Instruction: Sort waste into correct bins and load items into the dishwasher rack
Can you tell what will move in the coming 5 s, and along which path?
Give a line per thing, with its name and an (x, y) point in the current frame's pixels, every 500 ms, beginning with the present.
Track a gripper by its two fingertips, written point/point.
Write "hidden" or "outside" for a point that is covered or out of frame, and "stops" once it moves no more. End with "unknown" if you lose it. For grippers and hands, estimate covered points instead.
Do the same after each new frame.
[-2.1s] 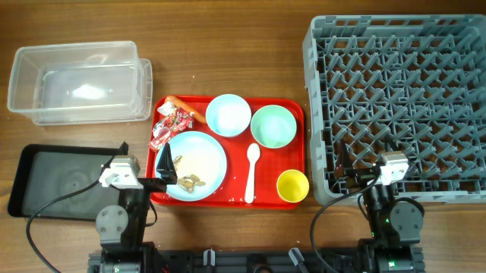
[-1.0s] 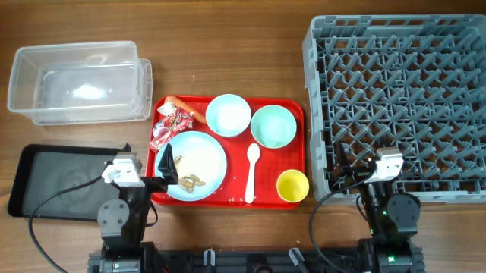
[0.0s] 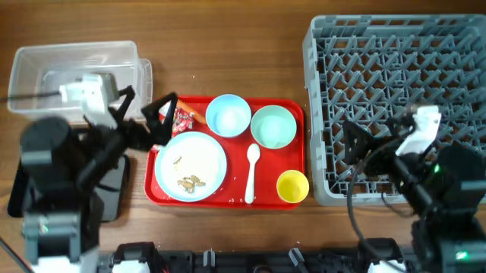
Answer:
yellow cup: (292, 186) (292, 186) (292, 186) (292, 186) (291, 186) (284, 172) (274, 134) (271, 115) (288, 112) (368, 115) (411, 151)
left gripper: (131, 88)/(175, 94) (186, 120)/(218, 120) (244, 155)/(262, 150) (279, 179)/(289, 171) (279, 187)/(290, 178) (273, 174)/(281, 171) (258, 130)/(260, 138) (253, 106)/(251, 120) (252, 98)/(248, 110) (236, 78)/(236, 83) (233, 79)/(233, 84)
right gripper: (347, 123)/(393, 120) (349, 126)/(381, 117) (351, 132)/(370, 115) (352, 135)/(363, 114) (352, 134)/(363, 113) (338, 133)/(348, 109) (302, 132)/(310, 102) (275, 130)/(282, 98) (286, 130)/(302, 100) (364, 125)/(379, 113) (403, 137)/(417, 122)

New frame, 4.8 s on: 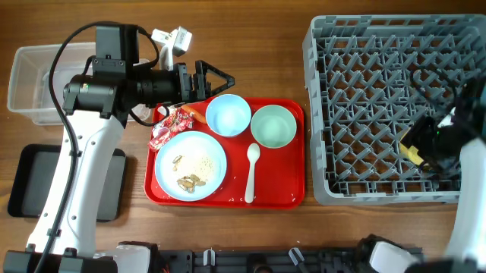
green bowl: (273, 126) (273, 126) (273, 126) (273, 126) (280, 129) (276, 130) (282, 116) (348, 80) (416, 57) (408, 56) (406, 64)
left gripper: (233, 79)/(233, 83) (233, 80)/(233, 85) (222, 97)/(222, 111) (87, 93)/(105, 92) stops
right gripper: (406, 147)/(419, 136) (398, 121)/(415, 100) (334, 130)/(336, 114) (287, 127)/(298, 127) (292, 129)/(303, 129) (290, 129)/(299, 129) (297, 117)/(304, 116) (357, 86)/(363, 83) (420, 62)/(423, 56) (413, 56)/(416, 50) (409, 64)/(413, 56)

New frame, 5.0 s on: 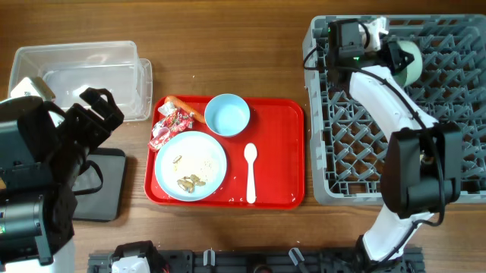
green bowl: (406, 64) (384, 76) (371, 83) (371, 83) hidden (371, 83) stops
light blue bowl: (228, 115) (228, 115) (228, 115) (277, 77) (385, 29) (434, 50) (425, 66) (416, 81) (414, 82) stops
right gripper: (409, 64)/(413, 56) (309, 85)/(312, 72) (247, 103)/(252, 94) (287, 80)/(295, 78) (389, 38)/(395, 32) (439, 51)/(443, 45) (425, 60)/(433, 56) (411, 70)/(424, 67) (345, 109)/(362, 108) (279, 148)/(300, 149) (240, 166)/(265, 170)

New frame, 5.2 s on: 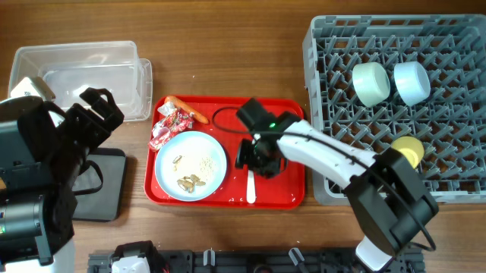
white plastic spoon: (251, 173) (251, 173) (259, 172) (273, 161) (297, 135) (330, 121) hidden hidden hidden (323, 129) (323, 129)
right gripper: (240, 162)/(266, 168) (244, 155)/(259, 157) (253, 158)/(263, 157) (268, 149)/(276, 148) (293, 123)/(301, 123) (314, 111)/(320, 107) (279, 117)/(280, 102) (301, 132)/(300, 102) (330, 128)/(350, 109) (351, 120)/(397, 121) (362, 134)/(399, 142)

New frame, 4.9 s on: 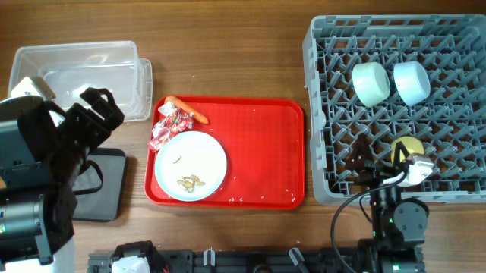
crumpled white napkin: (172, 115) (172, 115) (172, 115) (172, 115) (174, 109) (108, 90) (68, 78) stops
red candy wrapper: (169, 129) (169, 129) (169, 129) (168, 129) (153, 136) (148, 136) (144, 136) hidden (154, 124) (131, 73) (191, 104)
left gripper: (87, 93)/(105, 92) (87, 93)/(105, 92) (127, 105)/(146, 104) (166, 117)/(183, 115) (169, 110)/(177, 108) (150, 122)/(165, 114) (144, 136)/(161, 128) (154, 135)/(166, 134) (157, 127)/(166, 127) (131, 74)/(138, 71) (151, 78)/(156, 66)

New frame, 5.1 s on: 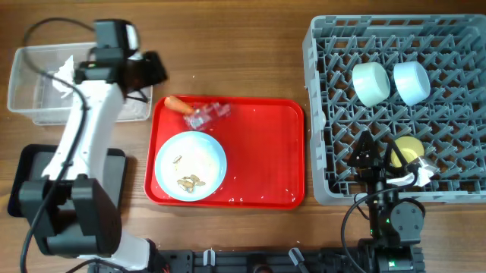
red candy wrapper: (207, 115) (210, 119) (204, 110) (159, 75) (122, 86) (127, 93) stops
orange carrot: (186, 109) hidden hidden (186, 109) (186, 109) (186, 109) (186, 109) (186, 109) (186, 109) (152, 137) (117, 164)
left gripper: (158, 82)/(163, 68) (211, 118)/(225, 123) (206, 110)/(215, 113) (155, 70)/(166, 66) (138, 74)/(152, 64) (165, 94)/(179, 83) (173, 118)/(188, 104) (158, 77)/(172, 64) (172, 115)/(186, 101) (138, 143)/(149, 128) (104, 171)/(112, 156)

